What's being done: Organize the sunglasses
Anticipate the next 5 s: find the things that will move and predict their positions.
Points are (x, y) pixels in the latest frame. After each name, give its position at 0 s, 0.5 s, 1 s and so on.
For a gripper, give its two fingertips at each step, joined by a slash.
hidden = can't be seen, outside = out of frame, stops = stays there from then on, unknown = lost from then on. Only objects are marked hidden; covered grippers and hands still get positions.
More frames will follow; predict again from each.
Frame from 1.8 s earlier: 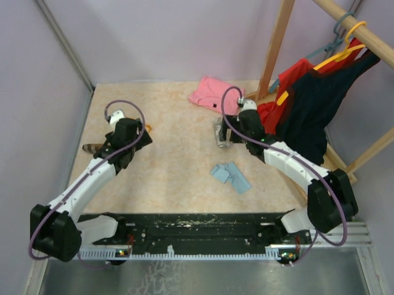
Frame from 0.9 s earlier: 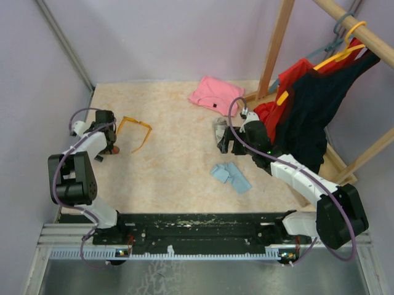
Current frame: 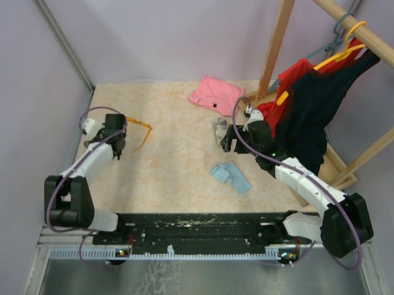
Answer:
brown plaid glasses case: (101, 147) (101, 148) (101, 148) (100, 149) (109, 143) (163, 137) (188, 157) (184, 161) stops
robot's left gripper: (112, 147)/(117, 138) (118, 153)/(129, 141) (100, 157)/(108, 140) (102, 155)/(105, 146) (103, 145)/(106, 138) (166, 144)/(173, 142) (182, 160)/(189, 162) (179, 166)/(190, 168) (176, 160)/(194, 162) (162, 158)/(175, 156) (165, 166)/(177, 164)
robot's right gripper: (221, 142)/(239, 142) (225, 144)/(244, 144) (225, 148)/(243, 148) (226, 148)/(243, 148) (226, 148)/(244, 148) (228, 146)/(247, 146) (228, 146)/(247, 146) (229, 147)/(247, 147) (228, 150)/(246, 150) (218, 153)/(234, 154) (205, 160)/(220, 160)

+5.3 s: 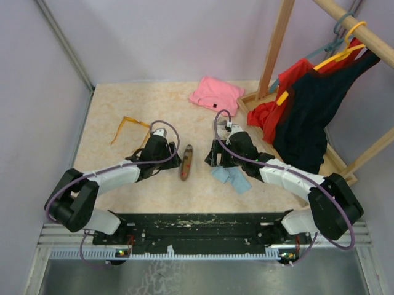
brown plaid glasses case: (186, 163) (193, 164) (200, 166) (203, 167) (203, 167) (202, 168) stops
robot's left gripper: (169, 162)/(181, 161) (174, 163)/(185, 162) (167, 156)/(179, 154) (152, 160)/(168, 155) (152, 161)/(168, 156) (151, 161)/(167, 156) (150, 161)/(166, 156) stops
robot's right gripper: (206, 160)/(221, 159) (207, 159)/(223, 159) (201, 155)/(218, 153) (195, 160)/(213, 159) (197, 163)/(210, 163) (192, 168)/(205, 162) (188, 170)/(202, 161) (190, 171)/(202, 161) (192, 171)/(202, 163) stops

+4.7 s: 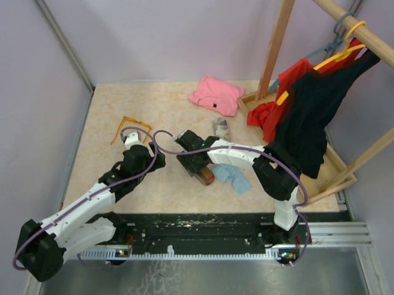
brown plaid glasses case: (200, 170) (201, 170) (202, 163) (199, 147) (198, 146) (198, 150) (195, 151) (194, 151) (193, 150) (193, 142) (192, 129)
robot's left gripper: (147, 161)/(164, 156) (147, 161)/(164, 156) (141, 155)/(158, 149) (160, 143)/(173, 150) (176, 143)/(180, 168) (187, 137)/(188, 163) (192, 139)/(191, 163) (194, 140)/(193, 162) (195, 143)/(194, 159) (190, 132)/(193, 147) (181, 123)/(191, 130)
robot's right gripper: (192, 173)/(204, 163) (193, 173)/(203, 165) (199, 161)/(210, 156) (194, 152)/(203, 144) (202, 151)/(206, 135) (199, 160)/(202, 142) (197, 160)/(198, 142) (195, 160)/(197, 142) (195, 159)/(196, 141) (194, 147)/(199, 132) (195, 133)/(205, 125)

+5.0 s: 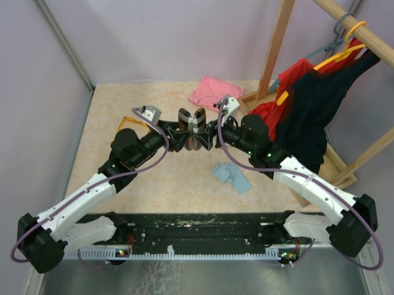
brown plaid glasses case: (192, 128) (181, 127) (196, 141) (187, 147) (184, 151) (186, 155) (185, 159) (185, 162) (187, 164) stops
robot's left gripper: (181, 123)/(191, 130) (172, 123)/(184, 129) (184, 135)/(195, 146) (181, 145)/(186, 155) (187, 148)/(190, 156) (187, 154)/(190, 162) (186, 156)/(190, 165) (186, 162)/(196, 177) (188, 158)/(203, 174) (160, 143)/(178, 145) (156, 162)/(172, 161)
robot's right gripper: (195, 133)/(205, 125) (200, 132)/(216, 118) (215, 138)/(233, 128) (221, 140)/(240, 131) (221, 142)/(239, 133) (219, 143)/(237, 134) (219, 143)/(237, 134) (221, 144)/(239, 135) (224, 141)/(242, 135) (211, 154)/(223, 152) (202, 162)/(212, 161)

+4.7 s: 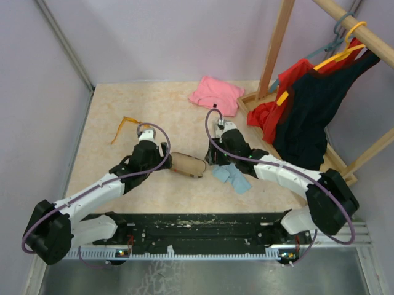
brown plaid glasses case: (187, 165) (187, 165) (187, 165) (187, 165) (188, 163) (189, 157) (189, 151) stops
robot's left gripper: (155, 159)/(171, 157) (158, 164)/(173, 162) (160, 163)/(175, 162) (160, 164)/(175, 163) (158, 163)/(176, 161) (158, 157)/(176, 154) (157, 157)/(175, 151) (151, 157)/(171, 152) (146, 151)/(166, 147) (150, 153)/(170, 150) (150, 153)/(170, 150)
robot's right gripper: (206, 158)/(217, 156) (200, 163)/(209, 161) (200, 161)/(206, 160) (202, 162)/(206, 161) (204, 161)/(205, 161) (206, 150)/(207, 149) (205, 147)/(207, 147) (202, 147)/(210, 145) (212, 143)/(222, 141) (217, 165)/(224, 162) (215, 167)/(221, 164)

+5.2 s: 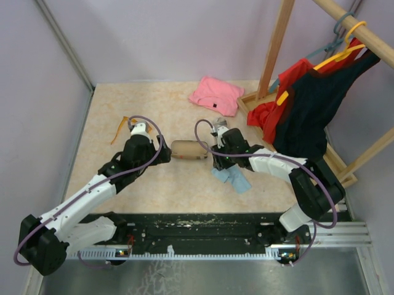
light blue cleaning cloth: (223, 173) (223, 173) (222, 173) (219, 174) (212, 178) (203, 182) (191, 184) (188, 185) stops
robot's left gripper: (150, 153)/(170, 151) (151, 154)/(170, 151) (151, 154)/(170, 152) (151, 155)/(170, 153) (146, 155)/(166, 151) (140, 157)/(160, 152) (137, 159)/(157, 153) (141, 162)/(160, 157) (154, 177)/(168, 173) (160, 183)/(172, 179) (160, 184)/(172, 181)
robot's right gripper: (214, 165)/(220, 162) (213, 169)/(218, 166) (210, 169)/(213, 167) (208, 171)/(208, 171) (194, 180)/(195, 179) (181, 182)/(185, 178) (172, 186)/(177, 181) (185, 175)/(191, 170) (198, 173)/(205, 169) (198, 177)/(203, 174) (201, 179)/(201, 179)

